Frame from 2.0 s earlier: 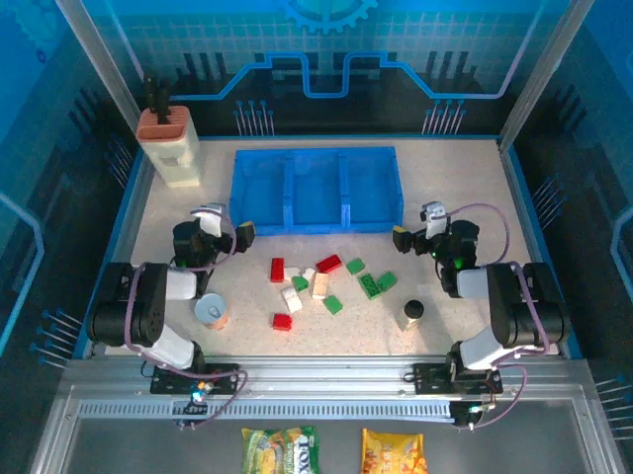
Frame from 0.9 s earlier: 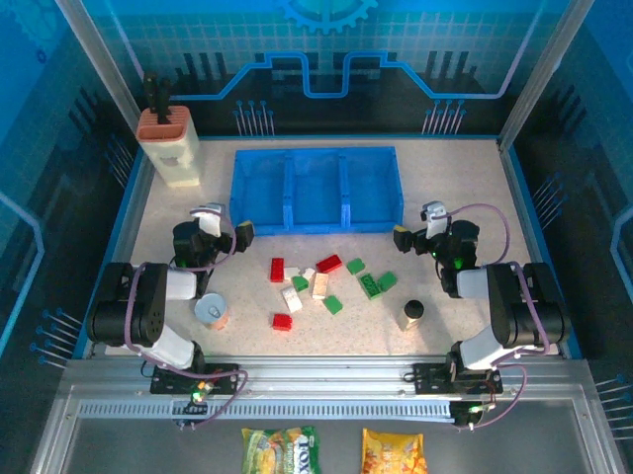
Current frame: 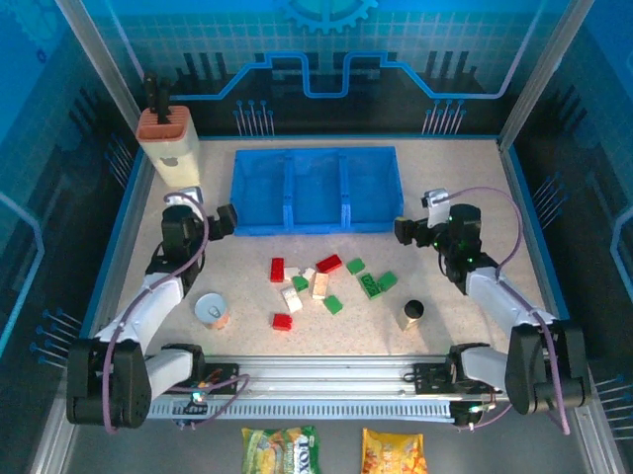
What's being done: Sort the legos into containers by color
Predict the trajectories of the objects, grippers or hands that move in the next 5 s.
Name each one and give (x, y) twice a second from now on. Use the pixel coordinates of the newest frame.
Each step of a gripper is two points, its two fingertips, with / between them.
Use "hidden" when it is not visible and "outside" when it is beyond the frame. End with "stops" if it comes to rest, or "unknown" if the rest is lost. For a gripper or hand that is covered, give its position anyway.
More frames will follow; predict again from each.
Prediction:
green lego brick: (386, 281) (386, 281) (386, 281) (386, 281) (386, 281) (385, 281) hidden hidden hidden (373, 207) (368, 203)
robot's left gripper: (188, 209)/(224, 204) (193, 213)/(228, 204) (192, 214)/(229, 212) (194, 217)/(230, 216) (194, 217)/(231, 216) stops
robot's right gripper: (402, 214)/(433, 208) (395, 231)/(424, 235) (390, 251)/(414, 266) (381, 257)/(397, 274) (377, 270)/(391, 286) (377, 275)/(387, 286) (380, 277)/(387, 284) (385, 263)/(395, 267) (379, 227)/(390, 228) (373, 204)/(383, 204) (363, 202)/(373, 202)

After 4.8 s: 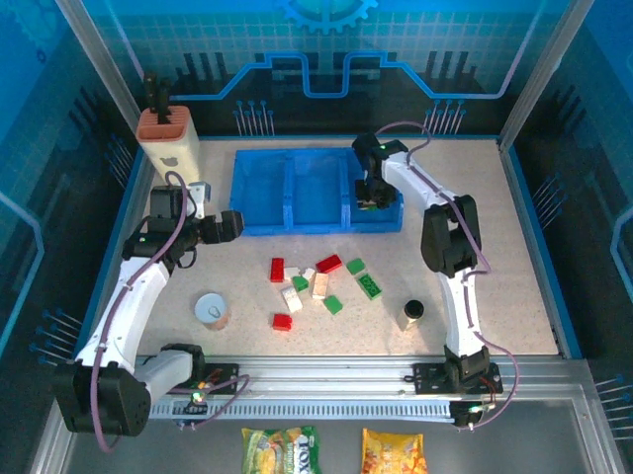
robot's left gripper: (199, 218)/(234, 217) (199, 219)/(234, 219) (199, 219)/(234, 219) (199, 219)/(234, 219) (203, 224)/(235, 222) (234, 234)/(259, 234) (260, 250)/(280, 251) (265, 257)/(283, 258) (269, 258)/(286, 259) stops
robot's right gripper: (367, 203)/(376, 204) (362, 203)/(372, 204) (358, 198)/(376, 199) (361, 192)/(380, 193) (361, 209)/(381, 208) (370, 234)/(391, 233) (375, 241)/(395, 240) (377, 242)/(397, 242) stops

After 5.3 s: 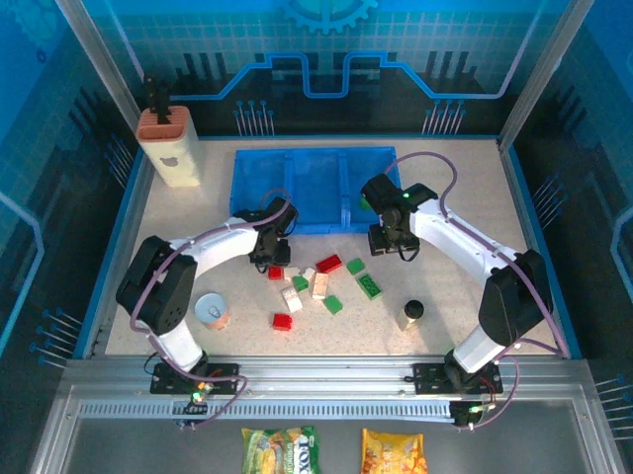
red lego brick: (275, 268) (281, 245) (304, 215) (312, 202) stops
robot's left gripper: (270, 256)/(280, 256) (275, 233)/(285, 233) (298, 203)/(308, 203) (312, 185)/(322, 186) (311, 184)/(320, 185) (311, 188)/(319, 189) (310, 189)/(321, 189) (309, 189)/(322, 189) (305, 177)/(319, 177) (285, 211)/(299, 212) (284, 256)/(299, 257)
robot's right gripper: (379, 245)/(399, 243) (380, 244)/(400, 243) (383, 249)/(404, 247) (388, 253)/(408, 251) (390, 255)/(410, 253) (391, 257)/(411, 255) (391, 258)/(411, 256) (387, 260)/(407, 258) (372, 263)/(393, 260) (367, 268)/(386, 264) (365, 269)/(384, 265)

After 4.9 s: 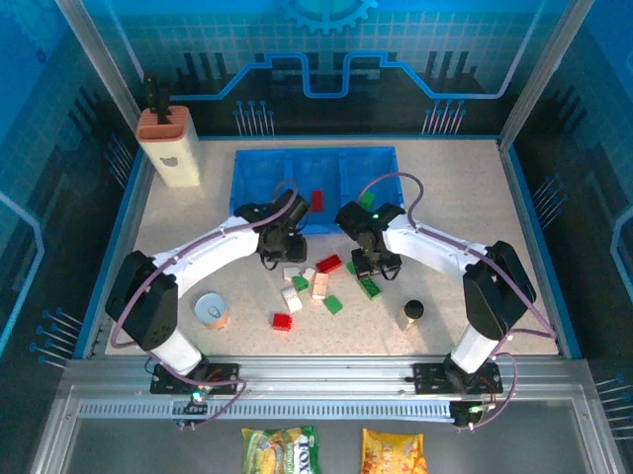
white lego brick: (292, 299) (292, 299) (292, 299) (291, 299) (288, 297) (279, 274) (265, 227) (264, 209) (264, 202) stops
robot's left gripper: (284, 248)/(299, 250) (281, 286)/(297, 286) (284, 291)/(302, 291) (286, 295)/(299, 295) (283, 293)/(295, 293) (272, 267)/(284, 267) (258, 223)/(269, 223) (257, 199)/(268, 200) (256, 198)/(266, 199) (256, 198)/(269, 199) (252, 186)/(266, 187)

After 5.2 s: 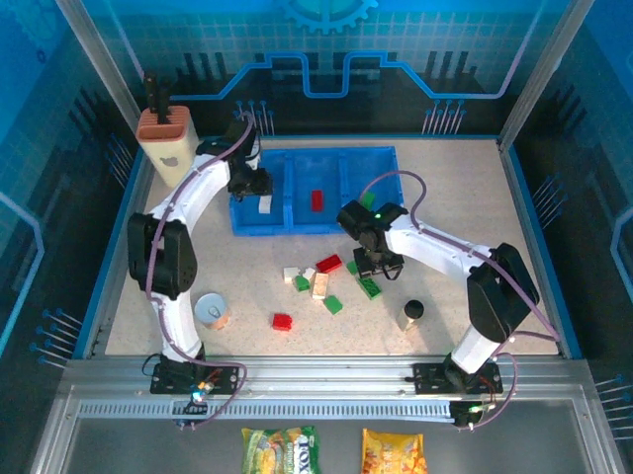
long green lego brick: (370, 286) (370, 286) (370, 286) (370, 286) (371, 283) (376, 260) (380, 222) (378, 203) (373, 199) (368, 203) (368, 209)
robot's left gripper: (249, 187)/(264, 187) (236, 209)/(252, 210) (237, 222)/(253, 224) stops
robot's right gripper: (368, 267)/(387, 264) (360, 273)/(378, 268) (359, 283)/(375, 277) (360, 284)/(372, 280) (363, 284)/(374, 280) (366, 261)/(378, 258) (373, 213)/(385, 212) (370, 193)/(382, 193) (368, 193)/(379, 195) (363, 194)/(375, 198) (362, 192)/(376, 197)

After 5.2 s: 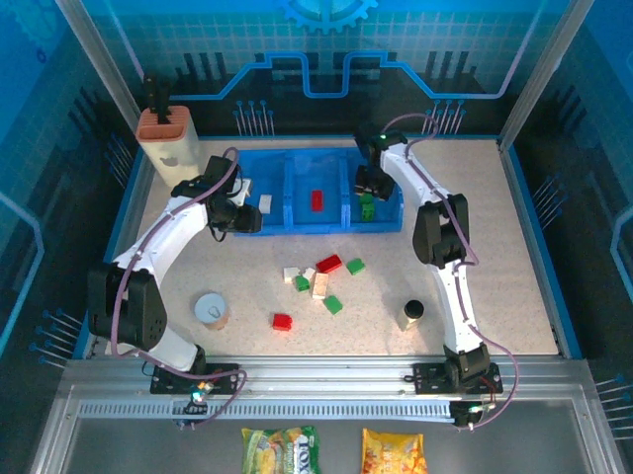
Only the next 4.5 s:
robot's left gripper: (238, 220)/(254, 222) (242, 222)/(257, 225) (261, 234)/(277, 236) (294, 254)/(309, 258) (309, 265)/(324, 269) (315, 274)/(330, 278) stops
robot's right gripper: (364, 190)/(378, 195) (366, 188)/(382, 192) (374, 203)/(390, 206) (385, 218)/(402, 221) (400, 221)/(417, 224) stops

